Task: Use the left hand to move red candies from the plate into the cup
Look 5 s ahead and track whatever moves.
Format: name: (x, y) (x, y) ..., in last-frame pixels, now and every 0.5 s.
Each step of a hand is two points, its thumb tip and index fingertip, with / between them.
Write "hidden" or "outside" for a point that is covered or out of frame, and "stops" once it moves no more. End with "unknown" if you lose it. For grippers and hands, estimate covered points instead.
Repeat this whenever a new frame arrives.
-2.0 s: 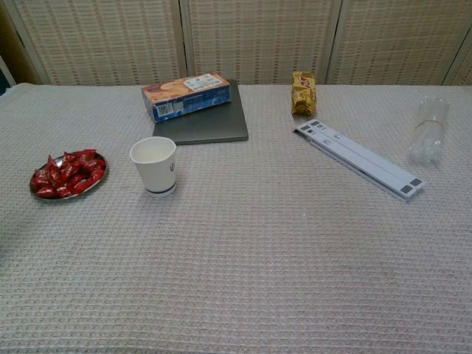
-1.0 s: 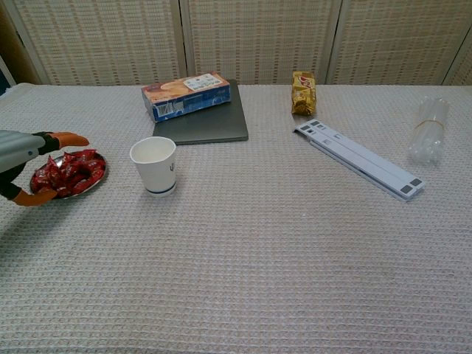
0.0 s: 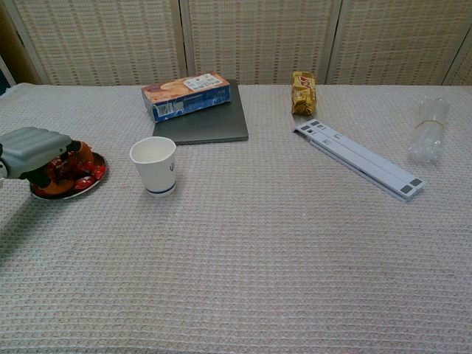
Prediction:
red wrapped candy: (68, 169) (69, 168) (69, 151) (87, 129) (122, 128) (147, 148) (153, 159) hidden hidden hidden hidden
red wrapped candy: (52, 169) (55, 166) (55, 151) (72, 131) (101, 176) (115, 255) (116, 256) (116, 256) (117, 256) (117, 256) (113, 259)
left robot hand: (74, 181)/(91, 161) (74, 176)/(82, 167) (74, 158)/(82, 146) (90, 135)/(98, 123) (121, 133)/(130, 123) (143, 150)/(156, 139) (134, 159)/(154, 142) (88, 201)/(118, 171) (65, 269)/(102, 227) (95, 281)/(125, 244) (110, 271)/(124, 253)

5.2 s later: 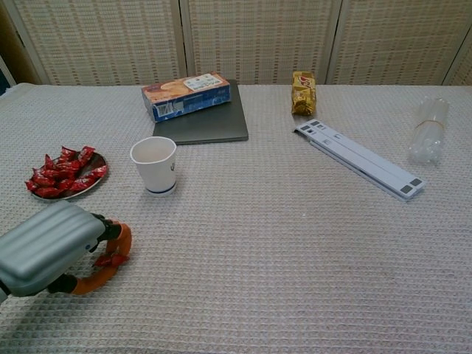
white paper cup: (155, 166) (155, 166) (155, 166) (155, 166) (155, 166) (155, 166) (154, 166) (154, 166) (143, 168) (73, 175) (35, 190)
red wrapped candy: (111, 260) (102, 214) (131, 152) (151, 154) (158, 161) (158, 161) hidden hidden hidden hidden hidden
left robot hand: (117, 268)/(124, 256) (110, 219)/(113, 209) (138, 158)/(141, 148) (154, 152)/(165, 134) (143, 159)/(169, 120) (133, 172)/(164, 119) (148, 170)/(176, 119) (150, 172)/(176, 126) (140, 169)/(167, 128) (69, 176)/(94, 132) (27, 191)/(53, 145)

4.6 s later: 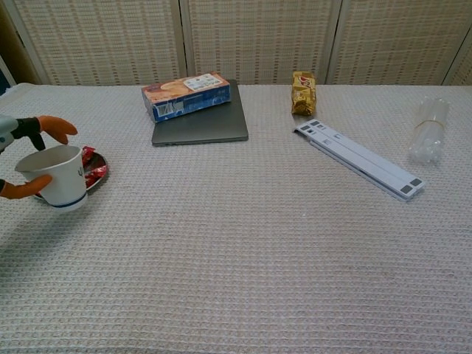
white paper cup: (56, 177) (30, 193) (23, 205) (19, 217) (19, 224) stops
red wrapped candy: hidden hidden hidden hidden (35, 185) (35, 185) (35, 185) (35, 185) (35, 185) hidden (20, 182)
left robot hand: (52, 178)/(77, 133) (21, 195)/(47, 148) (12, 208)/(39, 158) (6, 223)/(36, 166) (5, 236)/(39, 169) (2, 211)/(36, 137) (28, 167)/(58, 103) (58, 174)/(90, 135) (50, 184)/(76, 157) (50, 186)/(64, 172) (53, 182)/(59, 172)

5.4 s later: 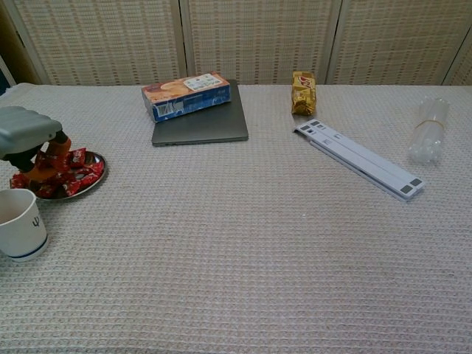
red wrapped candy: (46, 161) (18, 157) hidden hidden hidden hidden hidden hidden hidden hidden hidden
red wrapped candy: (59, 177) (59, 177) (59, 177) (59, 177) (59, 177) (59, 177) (56, 177) (52, 178) (51, 177) (44, 165) (32, 147)
red wrapped candy: (20, 181) (21, 181) (21, 181) (21, 181) (21, 181) (21, 181) (20, 180) (13, 182) stops
left robot hand: (57, 171)/(61, 159) (32, 170)/(34, 160) (0, 198)/(0, 182) (0, 210)/(35, 182) (28, 185)/(67, 144) (47, 173)/(82, 133) (45, 184)/(74, 156) (45, 189)/(63, 173) (48, 185)/(59, 174) (44, 172)/(53, 163) (32, 154)/(42, 148)

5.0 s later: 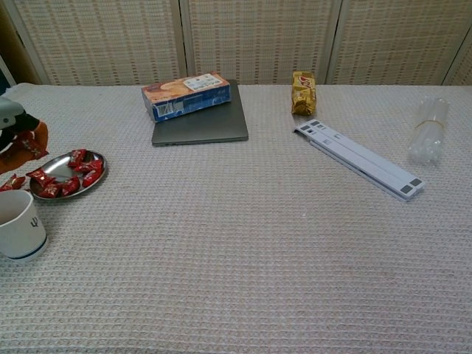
red wrapped candy: (32, 147) (7, 190) (12, 195) (15, 198) (22, 206) (30, 208) (24, 207) (15, 210) stops
left robot hand: (32, 154)/(42, 148) (2, 198)/(13, 187) (9, 208)/(20, 193) (15, 209)/(26, 196) (16, 212)/(32, 204) (16, 209)/(51, 179) (10, 198)/(53, 147) (0, 191)/(33, 137) (0, 199)/(21, 153) (0, 203)/(38, 165) (1, 198)/(19, 188)

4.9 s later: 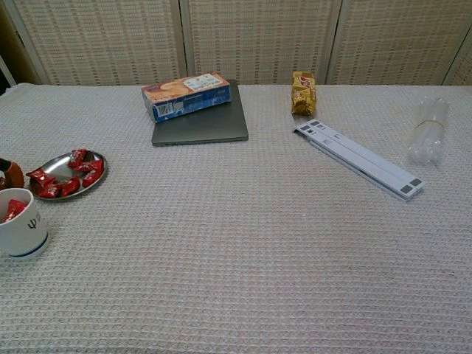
red wrapped candy: (15, 210) (15, 210) (15, 210) (15, 210) (15, 210) (15, 210) (15, 210) (15, 210) hidden hidden (26, 206)
red wrapped candy: (6, 184) hidden hidden hidden (12, 175) (11, 174) (15, 188) (22, 198) (68, 199) (119, 201) (119, 201)
left robot hand: (0, 198)/(19, 187) (6, 199)/(16, 190) (6, 199)/(16, 190) (7, 198)/(16, 190) (8, 183)/(14, 172) (4, 183)/(8, 169) (10, 198)/(15, 183) (16, 208)/(25, 193) (14, 208)/(29, 197) (16, 205)/(43, 184) (21, 201)/(64, 158)

